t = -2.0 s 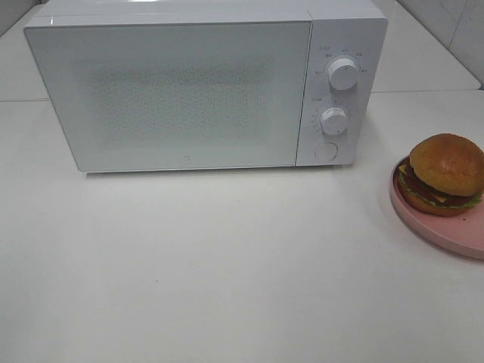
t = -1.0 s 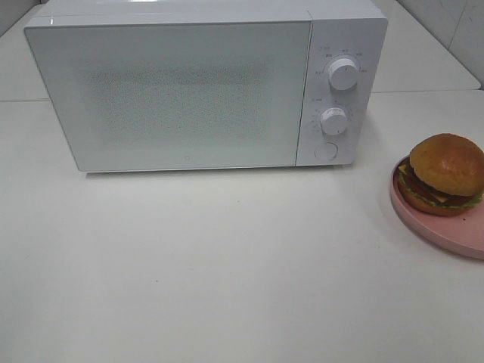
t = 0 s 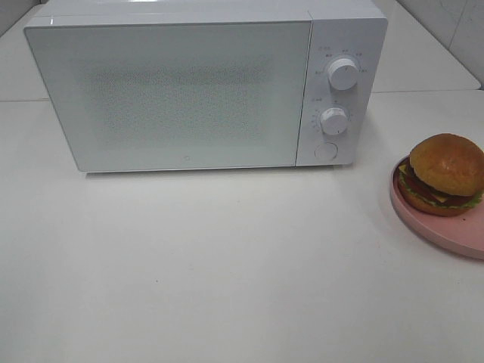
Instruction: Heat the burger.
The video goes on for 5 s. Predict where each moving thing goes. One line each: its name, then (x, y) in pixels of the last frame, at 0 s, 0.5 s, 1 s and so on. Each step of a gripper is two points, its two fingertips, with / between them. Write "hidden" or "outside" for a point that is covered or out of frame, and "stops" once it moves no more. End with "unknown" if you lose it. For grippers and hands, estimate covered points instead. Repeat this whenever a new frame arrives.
right gripper: outside outside outside outside outside outside outside (319, 166)/(324, 160) (321, 161)/(325, 156) (324, 156)/(326, 151) (324, 153)/(325, 148)

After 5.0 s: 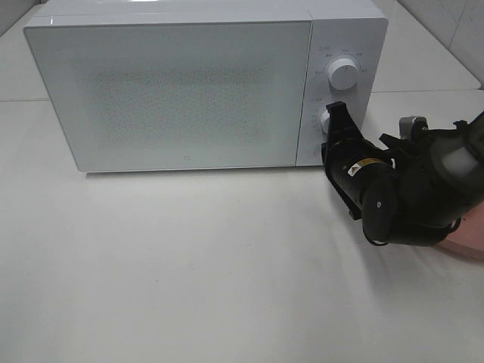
white microwave door: (179, 97) (179, 97) (179, 97) (179, 97) (179, 97) (173, 116) (136, 150) (101, 166) stops
right gripper: (324, 153)/(325, 148) (328, 153)/(330, 148) (331, 157)/(333, 152) (321, 154)/(323, 150) (318, 155)/(320, 150) (318, 155)/(319, 150) (318, 154)/(320, 149) (318, 157)/(321, 152) (304, 163)/(309, 155) (304, 154)/(312, 144) (342, 162)/(355, 146)

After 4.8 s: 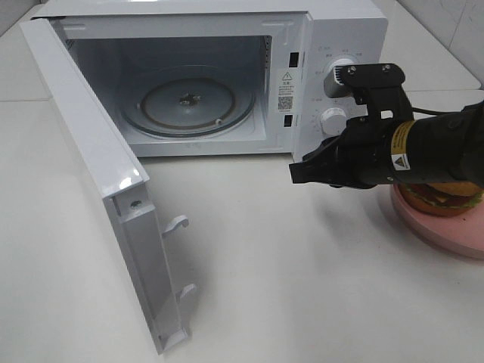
burger: (443, 175) (443, 175) (443, 175) (443, 175) (443, 175) (443, 175) (448, 173) (452, 172) hidden (417, 165) (354, 186)
pink plate: (456, 206) (456, 206) (456, 206) (456, 206) (456, 206) (456, 206) (461, 204) (467, 201) (470, 192) (435, 191) (379, 207)
right gripper: (321, 151)/(328, 142) (372, 177)/(394, 150) (386, 225)/(416, 204) (404, 235)/(434, 230) (414, 231)/(435, 250) (416, 219)/(429, 241) (422, 219)/(428, 234) (427, 218)/(429, 227) (431, 209)/(433, 218) (423, 199)/(425, 212) (400, 200)/(402, 216)

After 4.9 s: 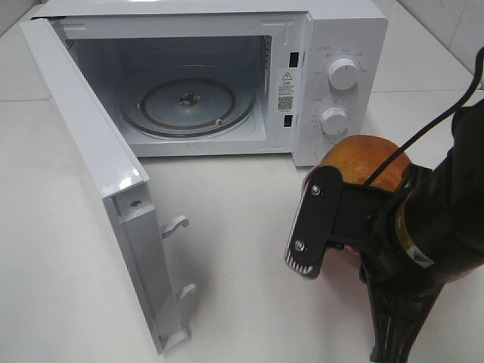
burger: (363, 185) (316, 191) (274, 177) (241, 144) (221, 137) (201, 129) (180, 109) (159, 87) (175, 88) stops
pink plate: (387, 208) (346, 205) (303, 186) (263, 156) (242, 148) (221, 140) (202, 124) (184, 105) (200, 107) (204, 105) (200, 103)
right gripper: (407, 201)/(408, 218) (372, 193)/(375, 210) (339, 173)/(342, 189) (308, 143)/(311, 158) (284, 131)/(287, 146) (259, 120)/(263, 134) (235, 109)/(238, 124) (210, 100)/(213, 113) (212, 114)/(213, 125) (209, 116)/(210, 127) (206, 125)/(205, 144)

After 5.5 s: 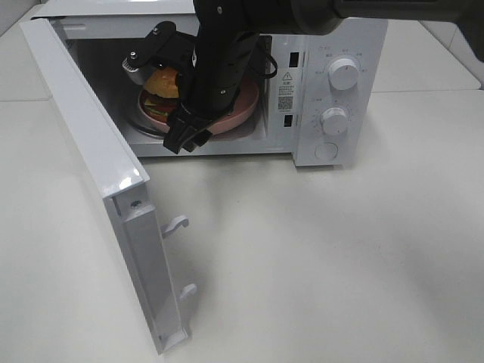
right gripper: (215, 118)/(201, 141) (224, 130)/(196, 155) (241, 142)/(207, 164) (262, 158)/(225, 180) (279, 159)/(238, 179) (337, 145)/(291, 161) (412, 129)/(361, 138) outside outside outside outside

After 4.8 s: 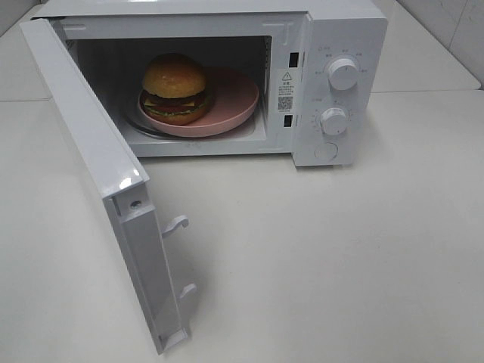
white microwave door: (98, 166) (98, 166) (98, 166) (98, 166) (98, 166) (98, 166) (98, 166) (137, 147) (176, 114) (179, 102) (179, 100)
left gripper: outside outside outside outside outside outside (36, 138)/(42, 144) (73, 127)/(79, 132) (128, 101)/(134, 106) (162, 80)/(168, 86) (206, 75)/(212, 80)

